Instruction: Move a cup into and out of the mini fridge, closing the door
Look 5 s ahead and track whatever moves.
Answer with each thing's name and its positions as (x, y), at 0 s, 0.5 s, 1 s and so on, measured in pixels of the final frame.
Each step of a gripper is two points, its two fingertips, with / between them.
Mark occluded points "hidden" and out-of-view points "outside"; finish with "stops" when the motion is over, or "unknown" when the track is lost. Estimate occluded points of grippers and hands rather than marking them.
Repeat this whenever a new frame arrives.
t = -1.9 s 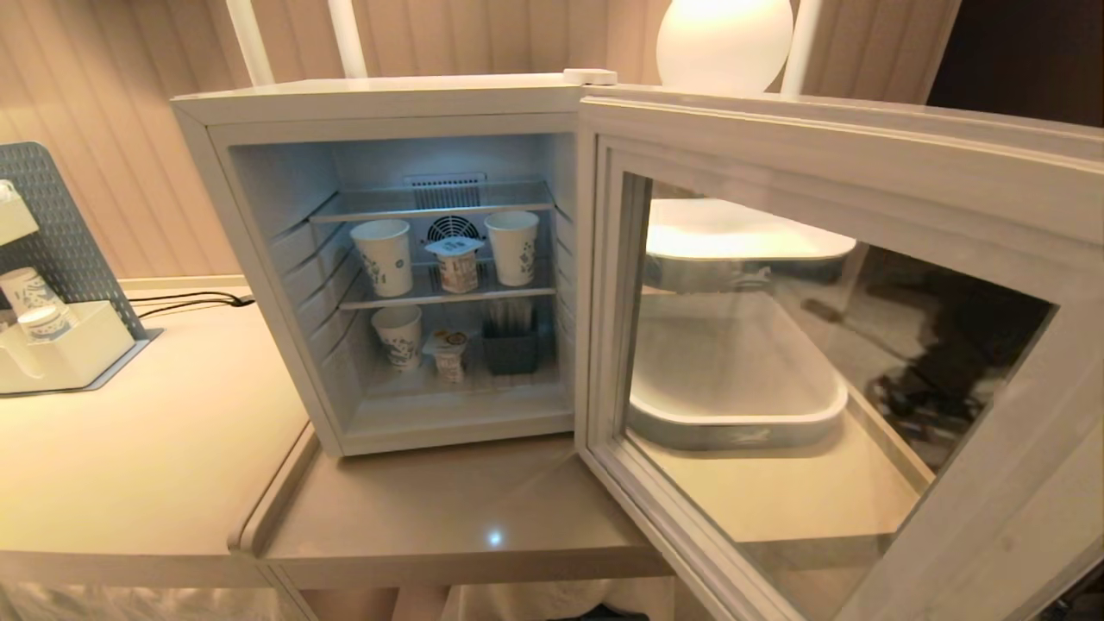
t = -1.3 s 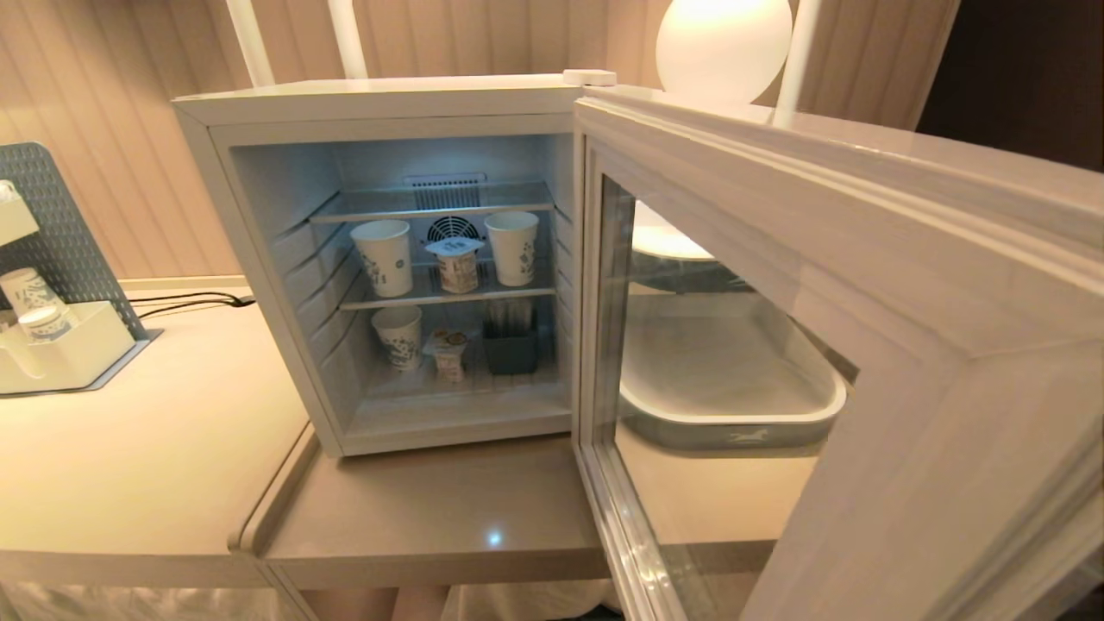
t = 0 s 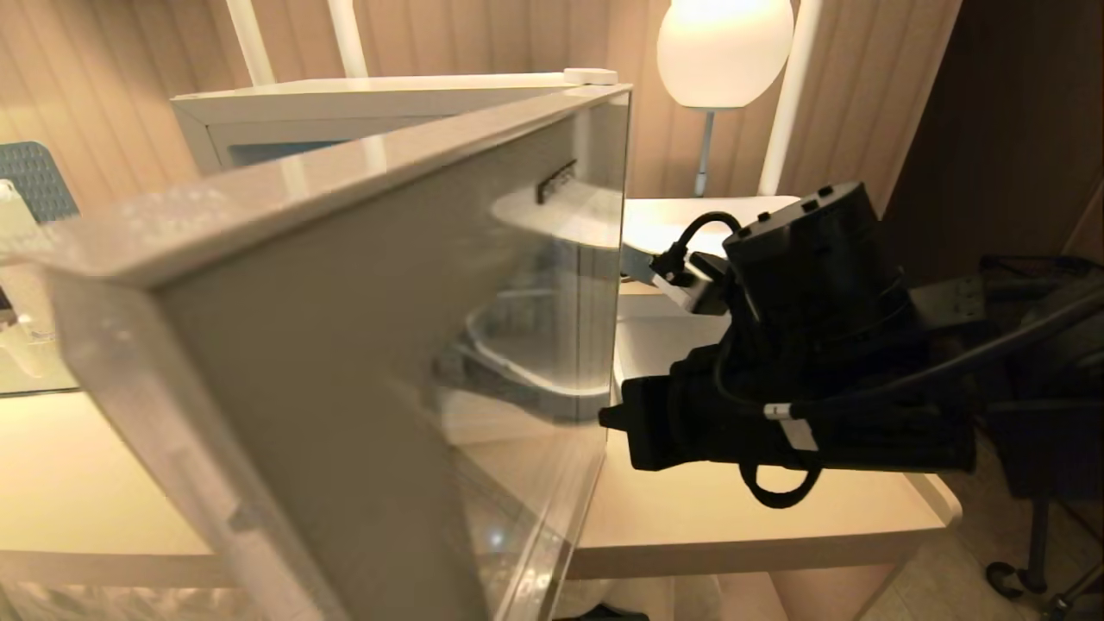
mini fridge glass door: (431, 366) (421, 331) (411, 297) (414, 297) (412, 297) (411, 297) (411, 297) (411, 297) (411, 297) (479, 295) (572, 291)
yogurt cup with foil lid: hidden hidden hidden (461, 264) (461, 264) (459, 264) (459, 264) (459, 264) (459, 264) (503, 264) (568, 264)
robot's right gripper: (594, 415)/(596, 415) (519, 336)/(521, 335) (469, 340)/(471, 340) (489, 334)/(491, 334) (745, 193)/(747, 193) (1037, 102)/(1039, 104) outside outside stops

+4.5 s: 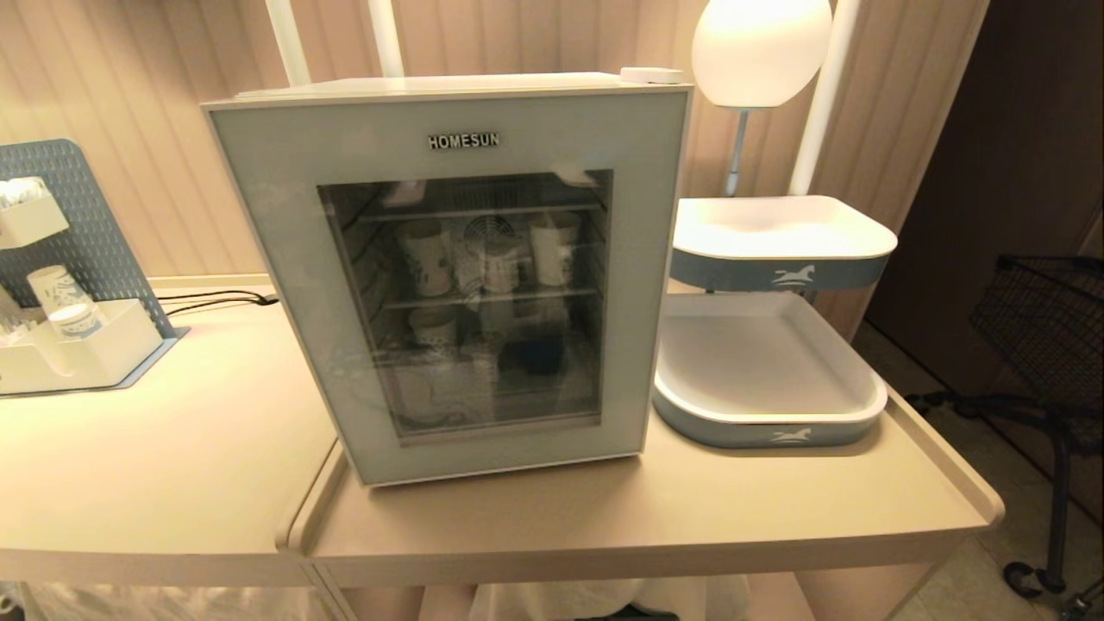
mini fridge glass door: (473, 295) (569, 291) (612, 288) stops
yogurt cup with foil lid: (499, 264) (566, 264) (592, 262) stops
robot's left gripper: outside outside outside outside outside outside outside outside (303, 267)/(323, 264) (390, 292)/(396, 298) (420, 318)/(427, 327)

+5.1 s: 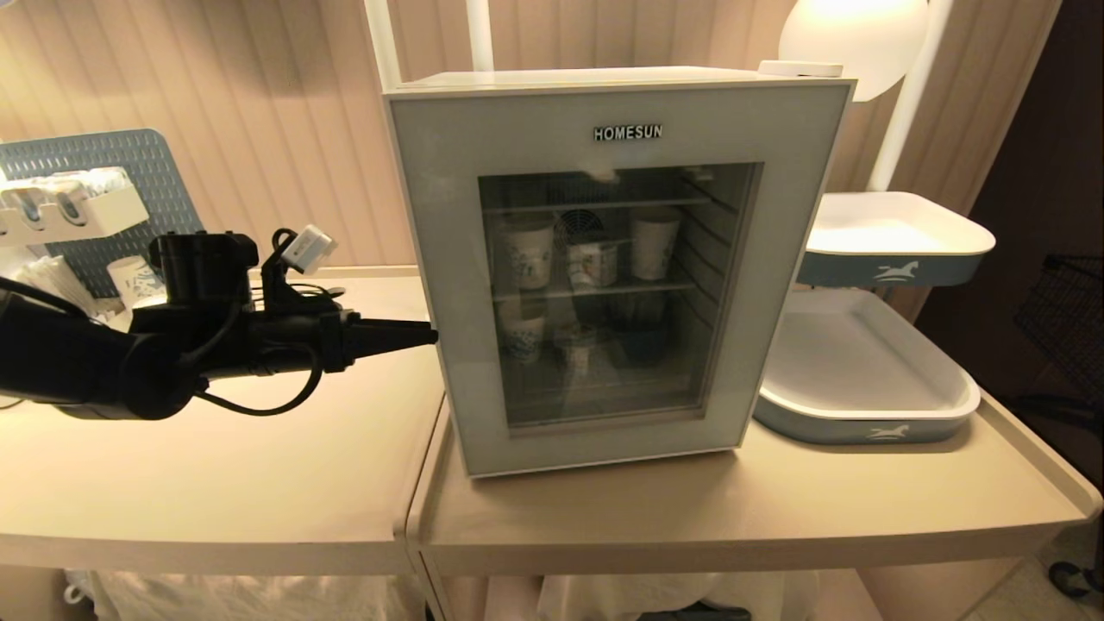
mini fridge glass door: (614, 286) (615, 286) (621, 286) (641, 289) (664, 302) (682, 321) (832, 347) (961, 368) stops
yogurt cup with foil lid: (592, 262) (593, 261) (600, 260) (612, 260) stops
robot's left gripper: (423, 322)/(430, 331) (433, 330)/(440, 341) (458, 332)/(467, 347) (500, 350)/(514, 370) (500, 368)/(516, 391) (517, 409)/(530, 456) (623, 548)/outside (449, 428)/(546, 472) outside/(94, 387) outside outside

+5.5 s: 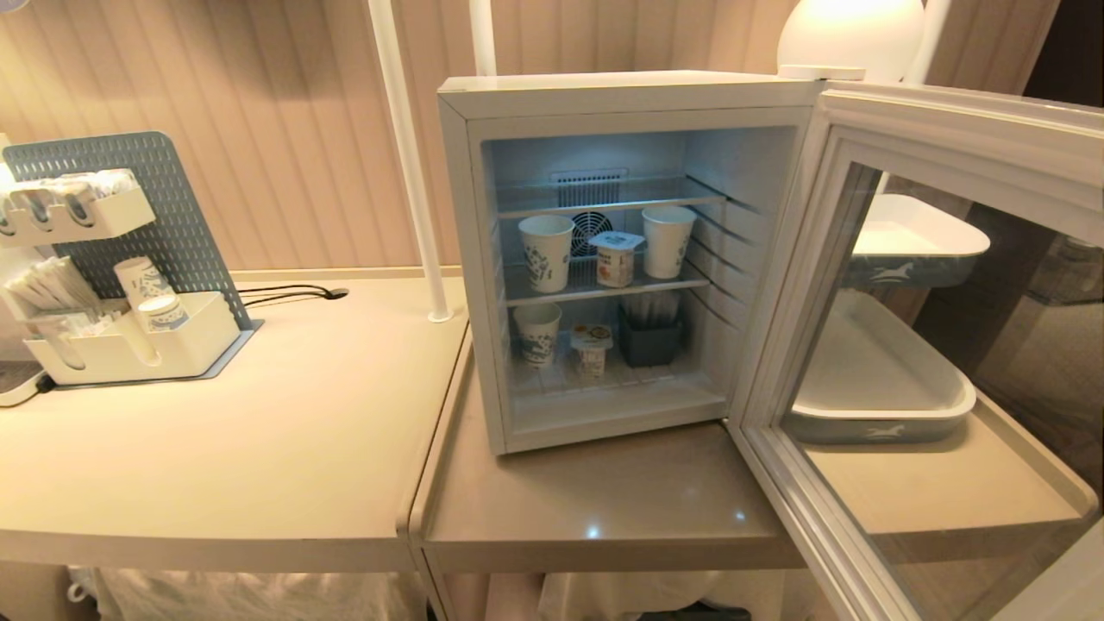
mini fridge glass door: (966, 369) (926, 340) (931, 328) (973, 321) (1035, 316) (1056, 315) (1073, 353) (1077, 381) (1067, 391) (1056, 400) (1056, 400)
yogurt cup with foil lid: (616, 257) (611, 244) (622, 239) (658, 237) (720, 234) (749, 235) (810, 252) (839, 266) (829, 271) (818, 277) (818, 278)

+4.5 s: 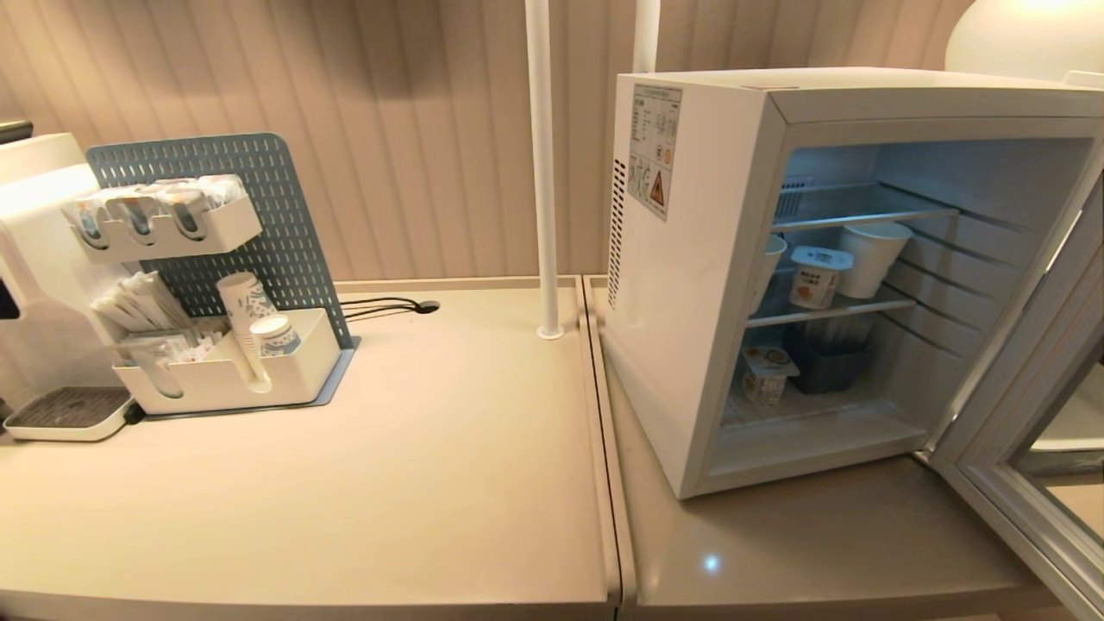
yogurt cup with foil lid: (818, 278) (818, 278) (818, 278) (818, 278) (818, 278) (818, 278) (818, 278) (820, 278) (832, 283) (918, 300) (1021, 298)
robot's right gripper: outside outside outside (876, 353)/(918, 347) (813, 307)/(875, 303) (790, 295)/(858, 293) (778, 282)/(848, 281) (772, 278)/(832, 277) (793, 286)/(821, 286) (848, 298)/(879, 298) outside

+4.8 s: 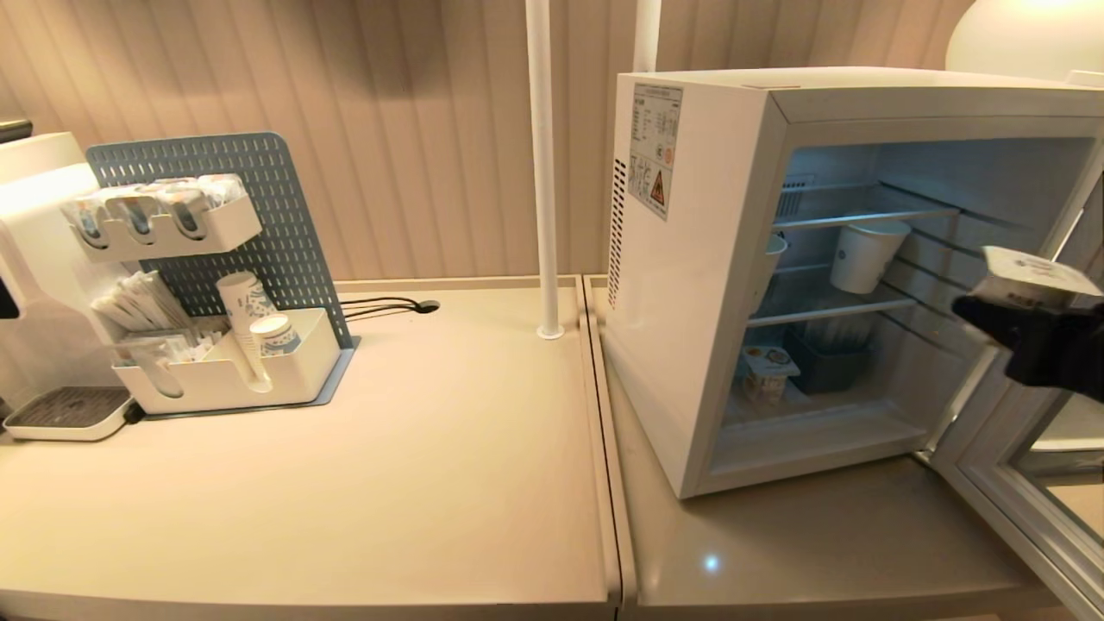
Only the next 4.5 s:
mini fridge glass door: (1056, 400) (1056, 400) (1056, 400) (1056, 400) (1054, 386) (1057, 383) (1066, 397) (1075, 411) (1087, 419) hidden
robot's right gripper: (952, 299)/(991, 301) (1041, 188)/outside outside outside stops

